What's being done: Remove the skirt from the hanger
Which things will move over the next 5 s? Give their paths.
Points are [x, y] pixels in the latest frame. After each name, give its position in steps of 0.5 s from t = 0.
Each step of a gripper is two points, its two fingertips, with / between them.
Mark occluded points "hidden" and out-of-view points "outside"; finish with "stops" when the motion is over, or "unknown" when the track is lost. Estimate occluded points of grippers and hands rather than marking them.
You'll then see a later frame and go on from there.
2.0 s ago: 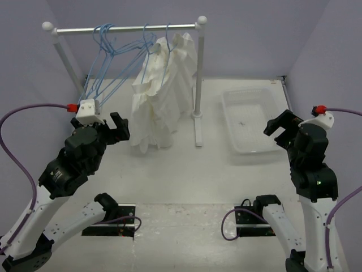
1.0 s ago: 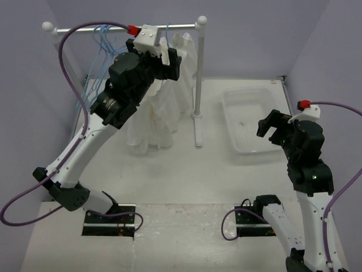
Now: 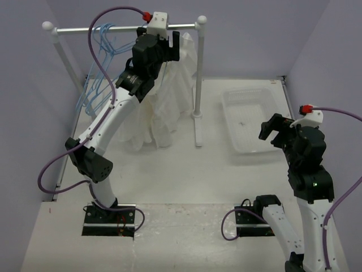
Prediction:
white skirt: [173, 91] [171, 91] [167, 90] [164, 96] [164, 115] [173, 120] [180, 122] [178, 125] [182, 131] [176, 139] [177, 144]
blue wire hanger: [170, 58] [169, 58] [166, 52] [164, 49] hidden hidden hidden [174, 97] [177, 99] [171, 99] [176, 99]
robot's left gripper: [155, 40]/[176, 42] [164, 43]/[171, 44] [168, 43]/[168, 43] [163, 39]/[163, 39] [160, 73]/[160, 73] [170, 86]/[171, 86] [164, 79]/[164, 79] [163, 79]/[163, 79] [164, 79]/[164, 79] [141, 58]/[141, 58] [158, 55]/[158, 55]
robot's right gripper: [264, 123]/[288, 129] [265, 123]/[289, 130] [266, 124]/[290, 130] [261, 124]/[285, 129] [244, 130]/[266, 129] [211, 160]/[226, 146] [180, 160]/[194, 142] [170, 153]/[186, 138] [185, 140]/[186, 139] [191, 156]/[192, 155] [188, 144]/[189, 144]

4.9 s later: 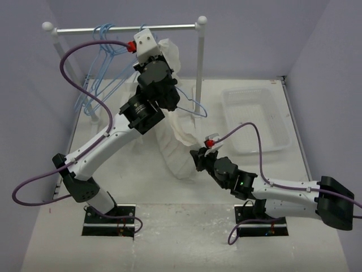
white skirt: [176, 142] [179, 152] [180, 155] [179, 155] [180, 156] [181, 157] [181, 158] [181, 158] [181, 158] [181, 158] [177, 158]
blue wire hanger: [177, 97] [170, 109] [159, 101] [157, 88] [163, 76] [165, 64] [166, 68] [167, 71] [167, 70] [166, 68] [170, 65]
robot's left gripper: [150, 55]/[150, 55] [167, 70]/[167, 70] [163, 61]/[163, 61] [170, 53]/[170, 53] [177, 35]/[177, 35] [172, 22]/[173, 22] [171, 35]/[171, 35] [163, 39]/[179, 43] [148, 51]/[172, 55] [130, 104]/[152, 109] [112, 123]/[134, 124]
robot's right gripper: [190, 151]/[191, 150] [196, 150]/[204, 148] [196, 158]/[216, 154] [204, 152]/[224, 150] [210, 147]/[230, 146] [212, 146]/[233, 145] [212, 146]/[233, 145] [211, 147]/[232, 146] [205, 151]/[225, 147] [190, 159]/[209, 152] [181, 162]/[192, 158]

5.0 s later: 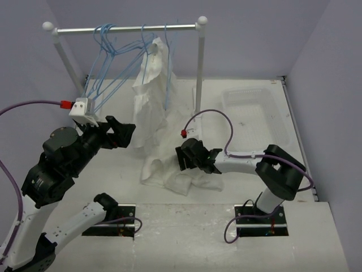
white skirt: [176, 159] [193, 137] [249, 99] [257, 107] [252, 118] [251, 121] stops
robot's left gripper: [112, 123]/[134, 124] [108, 127]/[130, 128] [106, 128]/[129, 128] [105, 127]/[128, 126] [106, 126]/[129, 124] [109, 114]/[133, 111] [116, 94]/[142, 93] [91, 51]/[120, 52] [73, 62]/[99, 63] [93, 64]/[96, 64] [97, 61]/[97, 61]
robot's right gripper: [180, 163]/[194, 158] [196, 136]/[197, 136] [263, 84]/[264, 84] [268, 90]/[269, 90] [266, 101]/[267, 101] [255, 117]/[267, 122] [259, 98]/[280, 107] [248, 99]/[269, 105] [242, 102]/[264, 107] stops

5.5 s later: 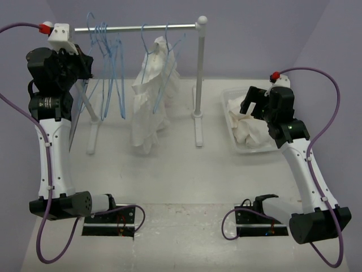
blue wire hanger: [168, 67] [170, 68] [171, 69] [173, 68] [176, 67] [174, 67] [172, 68] [170, 68] [169, 68] stops
blue wire hanger: [92, 61] [89, 71] [92, 70] [90, 70] [89, 70] [89, 70] [89, 70] [87, 70] stops
blue wire hanger: [109, 70] [106, 70] [107, 70] [106, 70] [106, 70] [105, 70] [109, 70] [103, 70] [98, 69] [101, 66] [107, 68]
robot's left gripper: [91, 58]/[91, 58] [87, 67]/[93, 66] [74, 66]/[99, 63] [95, 69]/[115, 69] [108, 72]/[112, 72] [112, 72]/[112, 72] [119, 70]/[119, 70] [108, 71]/[108, 71] [100, 71]/[100, 71] [101, 62]/[101, 62] [106, 68]/[106, 68]

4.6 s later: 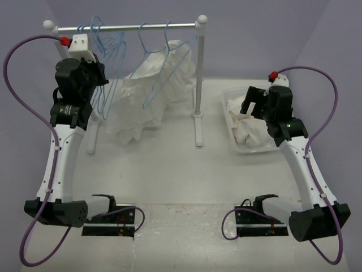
blue wire hanger: [169, 66] [168, 66] [169, 66] [169, 67] [170, 68] [173, 68] [174, 67] [174, 67] [173, 72] [166, 76] [161, 75]
blue wire hanger: [85, 70] [85, 70] [85, 70] [87, 70] [89, 70] [89, 70] [91, 70] [88, 70] [87, 80] [78, 96] [76, 96]
blue wire hanger: [102, 66] [107, 67] [109, 62] [115, 65] [105, 62] [102, 60] [111, 71] [116, 71] [109, 80] [105, 91] [102, 92]
white clothes rack: [136, 76] [136, 76] [136, 76] [136, 76] [136, 76] [136, 76] [136, 76] [136, 76] [133, 82] [126, 91] [125, 92]
robot's left gripper: [103, 65]/[103, 65] [104, 66]/[104, 66] [105, 60]/[105, 60] [117, 62]/[117, 62] [100, 59]/[100, 59] [98, 56]/[98, 56] [111, 69]/[111, 69] [119, 68]/[119, 68] [110, 81]/[110, 81] [108, 95]/[108, 95] [109, 88]/[109, 88]

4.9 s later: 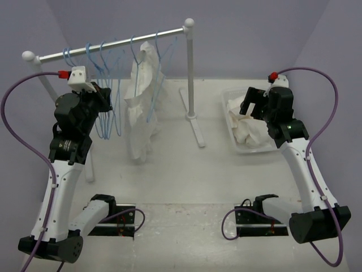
blue wire hanger: [76, 96] [73, 97] [72, 97] [74, 97] [78, 97] [78, 97] [75, 97] [72, 97] [69, 91] [69, 84] [76, 86]
blue wire hanger: [102, 92] [98, 92] [90, 95] [92, 94] [94, 94] [94, 94] [94, 94] [86, 95] [81, 92] [82, 85] [88, 90]
robot's left gripper: [109, 89]/[109, 89] [107, 85]/[108, 85] [87, 98]/[111, 93] [78, 117]/[103, 110] [65, 113]/[90, 103] [85, 93]/[97, 89] [94, 88]/[97, 87] [95, 87]/[95, 87] [85, 84]/[85, 84] [82, 78]/[82, 78] [88, 82]/[88, 82]
robot's right gripper: [242, 104]/[264, 108] [242, 104]/[264, 108] [248, 106]/[270, 111] [253, 112]/[275, 119] [250, 116]/[272, 123] [247, 118]/[268, 123] stops

